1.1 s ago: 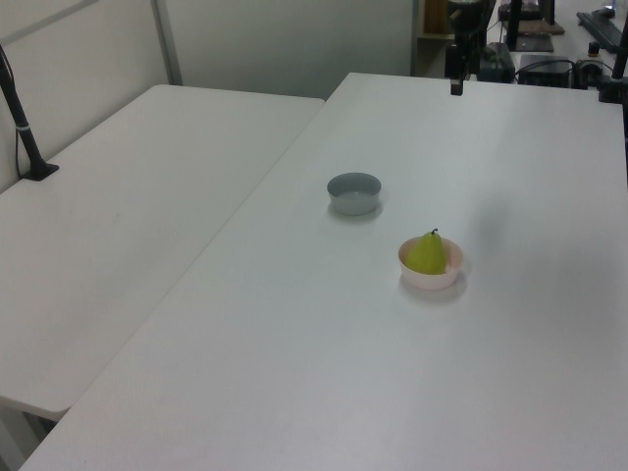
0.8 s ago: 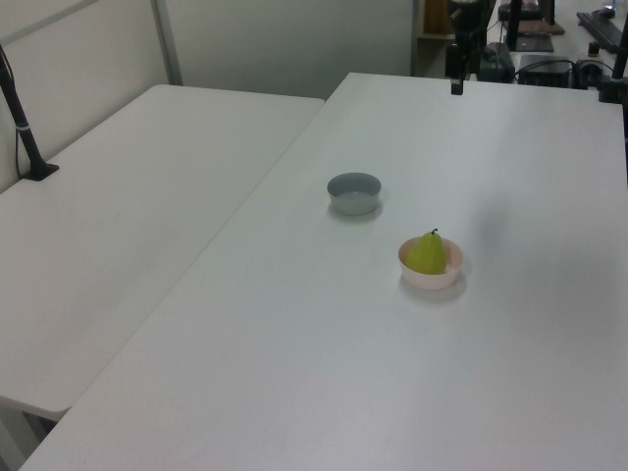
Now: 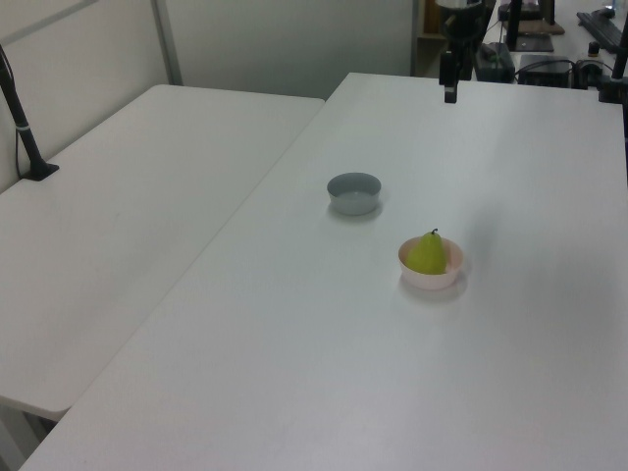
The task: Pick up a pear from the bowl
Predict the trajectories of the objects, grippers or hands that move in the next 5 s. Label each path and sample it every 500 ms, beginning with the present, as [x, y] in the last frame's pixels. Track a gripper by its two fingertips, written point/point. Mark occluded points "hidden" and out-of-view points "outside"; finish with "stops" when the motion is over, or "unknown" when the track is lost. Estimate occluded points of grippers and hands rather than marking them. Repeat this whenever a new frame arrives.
green pear: [427, 257] [427, 257] [427, 257] [427, 257] [427, 257] [428, 256] [428, 254] [427, 246] [426, 222] [428, 192] [436, 149]
gripper: [464, 83]/[450, 104] [438, 122]/[436, 147] [436, 157]/[441, 184] [437, 193]/[445, 222] [430, 233]/[439, 264] [428, 246]/[437, 275] [428, 243]/[436, 268] [428, 242]/[435, 264] [424, 223]/[431, 245] [432, 179]/[437, 200] [444, 139]/[443, 156]

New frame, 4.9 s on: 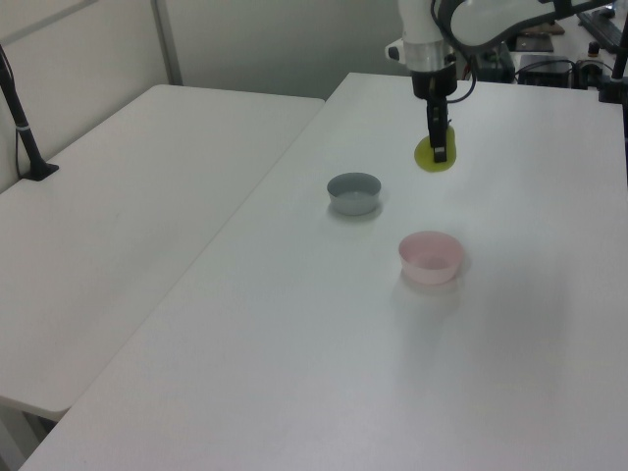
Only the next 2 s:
green pear: [436, 151] [440, 139] [427, 172] [435, 193] [435, 192]
gripper: [442, 143]/[441, 161] [447, 131]/[445, 148] [434, 165]/[431, 183] [440, 183]/[440, 201] [437, 172]/[437, 196]

